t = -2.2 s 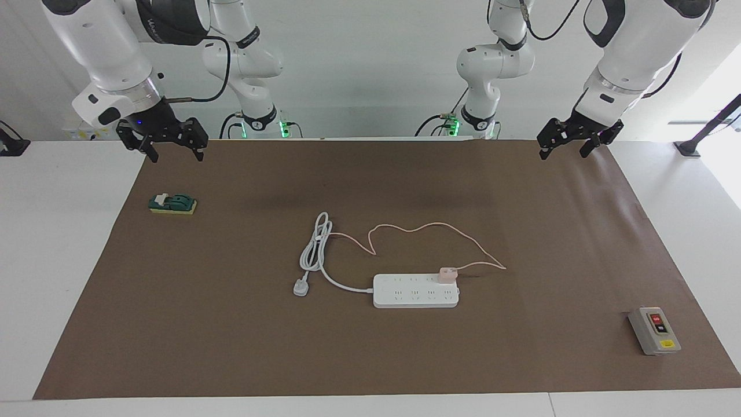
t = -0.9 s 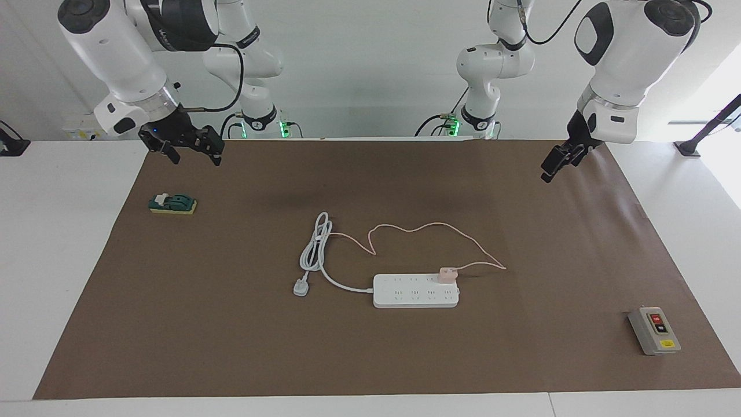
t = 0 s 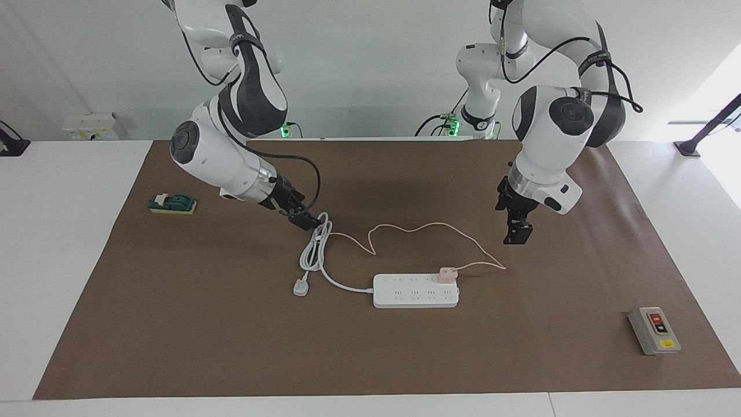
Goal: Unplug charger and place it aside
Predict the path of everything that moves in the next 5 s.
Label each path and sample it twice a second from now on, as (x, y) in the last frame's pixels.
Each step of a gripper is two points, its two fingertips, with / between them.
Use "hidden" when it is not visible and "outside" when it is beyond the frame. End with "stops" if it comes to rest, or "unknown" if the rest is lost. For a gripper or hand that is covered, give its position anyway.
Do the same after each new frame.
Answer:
robot's left gripper: (510, 241)/(502, 210) (489, 263)/(477, 233) (477, 275)/(466, 244) (471, 278)/(460, 247) (460, 283)/(448, 253) (455, 286)/(444, 257) (455, 287)/(443, 257) (453, 286)/(444, 257) (452, 286)/(444, 256) (448, 283)/(444, 264) (448, 281)/(445, 271)
robot's right gripper: (301, 201)/(316, 224) (343, 232)/(350, 261) (365, 257)/(368, 289) (381, 269)/(384, 302) (388, 272)/(391, 304) stops

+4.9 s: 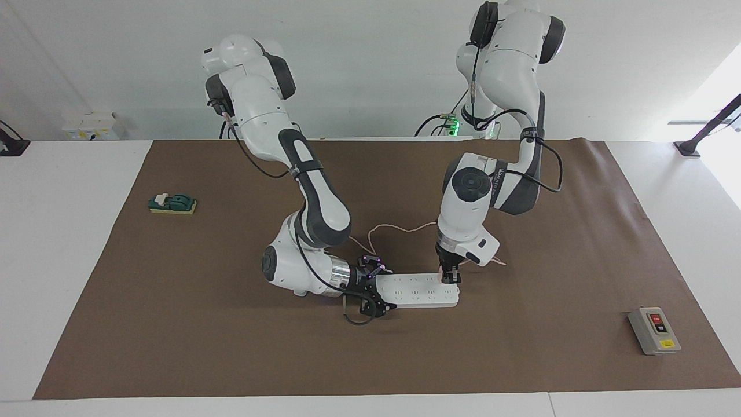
pink charger with cable: (448, 275) (448, 275) (448, 274) (454, 267) (472, 250) (497, 238) (526, 231) (533, 231) stops
robot's left gripper: (448, 281)/(445, 271) (447, 281)/(445, 271) (447, 281)/(446, 271) (454, 271)/(453, 261) (467, 258)/(469, 248) (493, 241)/(498, 232) (522, 231)/(530, 225) (535, 230)/(552, 220) (540, 218)/(566, 204) (561, 199)/(590, 186) (558, 186)/(592, 176)
robot's right gripper: (390, 276)/(393, 306) (390, 276)/(393, 306) (390, 276)/(393, 306) (390, 276)/(394, 306) (391, 276)/(394, 306) (392, 273)/(396, 305) (373, 258)/(378, 289) (323, 236)/(336, 263) (286, 223)/(309, 243) (235, 216)/(268, 225) (191, 213)/(231, 209)

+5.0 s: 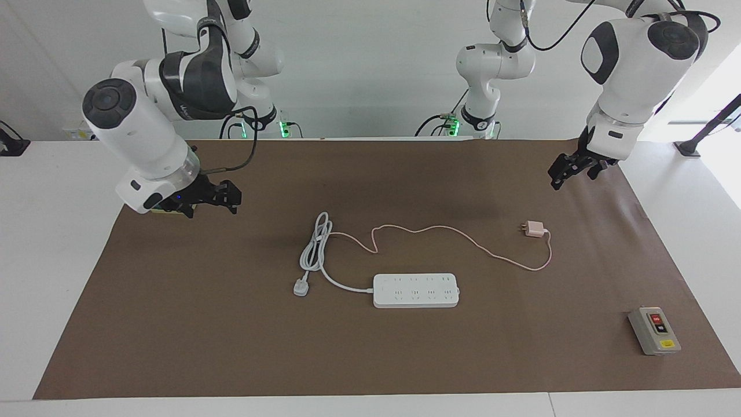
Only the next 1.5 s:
robot's left gripper: (559, 186)/(592, 176) (554, 186)/(588, 177) (547, 178)/(584, 174) (545, 172)/(583, 171)
robot's right gripper: (193, 214)/(233, 210) (158, 182)/(203, 177) (158, 160)/(202, 156) (158, 160)/(200, 159)

